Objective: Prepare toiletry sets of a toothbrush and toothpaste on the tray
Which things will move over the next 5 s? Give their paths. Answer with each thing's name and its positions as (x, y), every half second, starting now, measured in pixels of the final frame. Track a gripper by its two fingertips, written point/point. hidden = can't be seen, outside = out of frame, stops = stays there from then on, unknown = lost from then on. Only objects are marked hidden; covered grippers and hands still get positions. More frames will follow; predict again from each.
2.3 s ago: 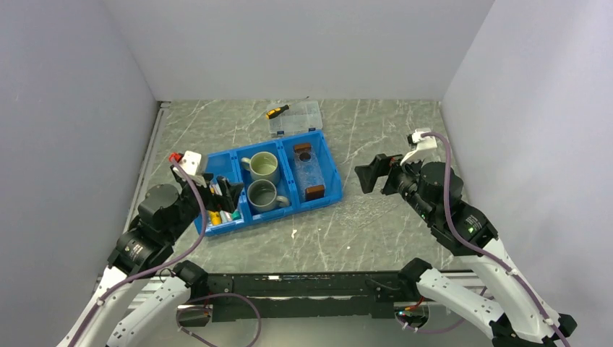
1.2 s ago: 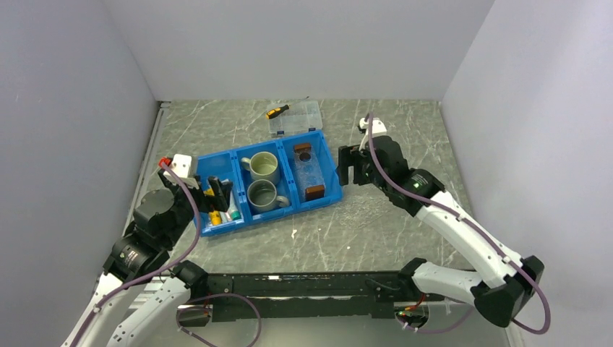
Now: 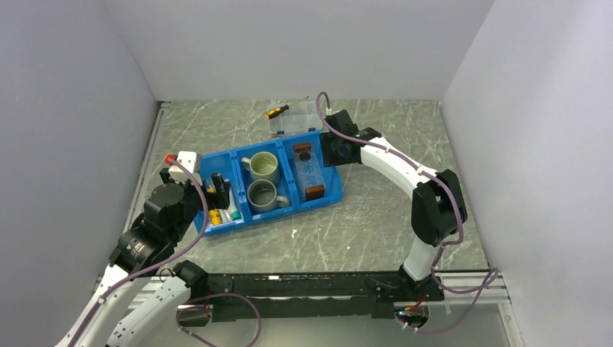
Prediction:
blue three-compartment bin: (269, 182) (269, 182) (269, 182) (272, 179) (280, 169) (289, 162) (294, 159) stops
grey mug: (263, 197) (263, 197) (263, 197) (268, 193) (277, 183) (286, 175) (290, 171) stops
pale green mug: (263, 168) (263, 168) (263, 168) (268, 164) (280, 156) (290, 150) (296, 146) stops
robot's right gripper: (326, 164)/(339, 162) (327, 164)/(334, 163) (329, 163)/(332, 162) (332, 162)/(334, 162) (345, 157)/(347, 157) (354, 154)/(357, 154) (360, 153)/(362, 153) (361, 144)/(379, 148) (377, 154)/(397, 161) (387, 166)/(407, 173) (389, 162)/(409, 168)

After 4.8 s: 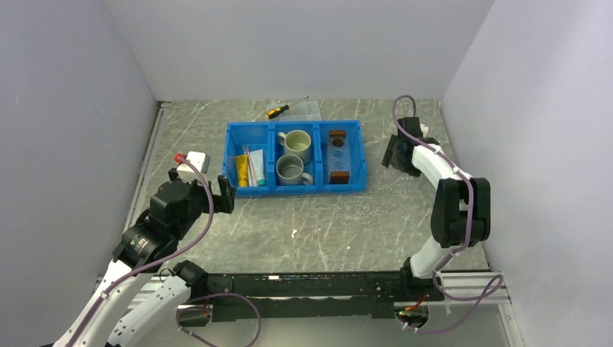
clear textured oval tray: (360, 209) (360, 209) (360, 209) (358, 212) (350, 221) (338, 233) (326, 243) (321, 247) (318, 248) (316, 248) (312, 248)
robot's left gripper: (204, 183)/(235, 187) (205, 183)/(235, 188) (206, 183)/(236, 188) (205, 183)/(236, 188) (205, 183)/(235, 188) (216, 186)/(244, 192) (230, 208)/(255, 211) (253, 237)/(273, 237) (264, 247)/(281, 245) (268, 246)/(283, 243) (266, 256)/(280, 253)
robot's right gripper: (389, 167)/(409, 173) (390, 164)/(410, 170) (390, 169)/(409, 175) (390, 176)/(409, 183) (387, 189)/(407, 197) (374, 199)/(392, 211) (364, 208)/(382, 223) (373, 220)/(393, 234) (365, 220)/(384, 233) (354, 220)/(372, 233) (348, 226)/(367, 238)

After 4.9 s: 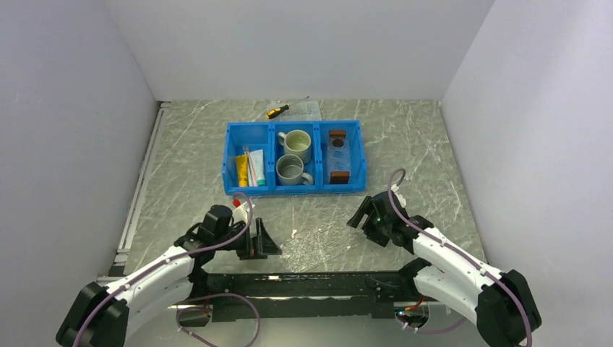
clear textured oval tray: (313, 248) (310, 248) (305, 248) (296, 245) (291, 240) (294, 233) (306, 230) stops
robot's left gripper: (266, 255)/(281, 252) (267, 260)/(280, 256) (267, 260)/(279, 256) (262, 254)/(276, 251) (256, 251)/(272, 248) (252, 243)/(269, 240) (252, 241)/(272, 237) (254, 234)/(274, 230) (260, 231)/(278, 227) stops
robot's right gripper: (349, 223)/(367, 236) (344, 237)/(365, 248) (314, 251)/(335, 258) (292, 254)/(314, 261) (277, 244)/(299, 252) (288, 239)/(312, 243) (342, 225)/(366, 233) (346, 228)/(369, 234) (340, 226)/(362, 231) (336, 225)/(358, 229) (333, 226)/(355, 230)

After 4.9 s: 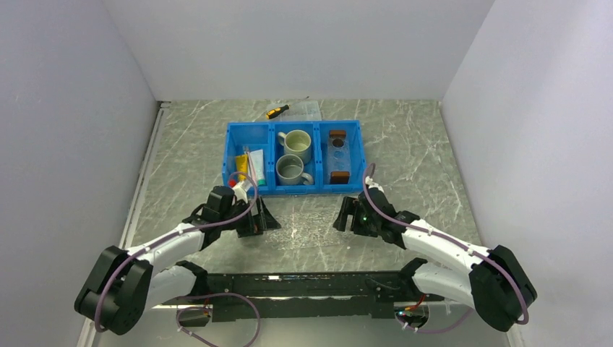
clear textured oval tray: (308, 229) (299, 240) (299, 239) (301, 238) stops
robot's left gripper: (262, 231)/(280, 226) (251, 236)/(271, 232) (250, 239)/(270, 235) (253, 236)/(272, 232) (255, 233)/(274, 229) (251, 235)/(271, 231) (240, 219)/(262, 215) (221, 200)/(247, 201) (215, 205)/(241, 211) stops
robot's right gripper: (334, 225)/(355, 229) (325, 238)/(347, 240) (329, 236)/(353, 239) (326, 232)/(349, 235) (328, 232)/(351, 236) (338, 235)/(363, 238) (342, 219)/(369, 221) (330, 189)/(356, 189) (311, 170)/(328, 168) (295, 162)/(309, 159) (298, 166)/(310, 164)

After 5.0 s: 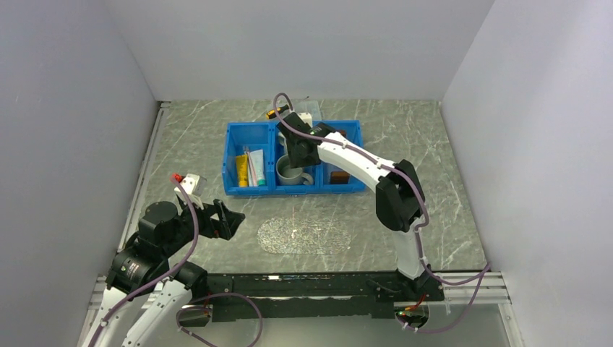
grey mug: (291, 171) (291, 171) (291, 170) (291, 169) (291, 167) (293, 157) (306, 173) (326, 199) (331, 218) (335, 229) (336, 231)
robot's right gripper: (298, 166)/(310, 164) (297, 168)/(305, 166) (301, 167)/(304, 166) (301, 165)/(304, 165) (302, 161)/(305, 161) (305, 150)/(307, 150) (319, 165)/(321, 164) (338, 191)/(340, 190) (343, 211)/(345, 209) (346, 219)/(348, 218) (347, 220)/(349, 219)

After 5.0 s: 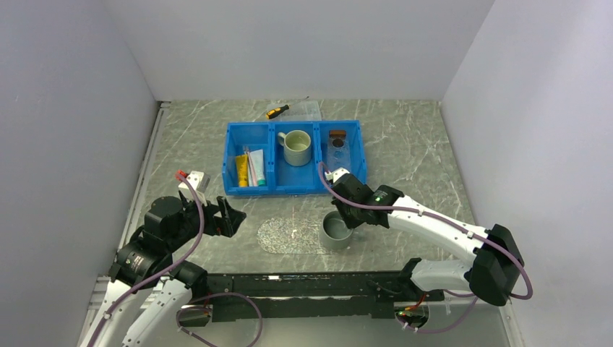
robot's left gripper: (219, 207)/(244, 213) (219, 207)/(244, 213) (219, 207)/(244, 213) (219, 207)/(244, 213) (219, 207)/(244, 213) (219, 207)/(244, 213) (219, 207)/(245, 213) (225, 202)/(250, 205) (240, 173)/(266, 175) (268, 145)/(294, 147) (279, 140)/(300, 141)
robot's right gripper: (347, 220)/(349, 219) (347, 220)/(349, 219) (347, 222)/(349, 221) (347, 223)/(349, 222) (347, 223)/(350, 222) (345, 222)/(350, 219) (343, 215)/(354, 210) (348, 208)/(361, 203) (350, 206)/(364, 202) (353, 211)/(366, 208) (354, 216)/(366, 213)

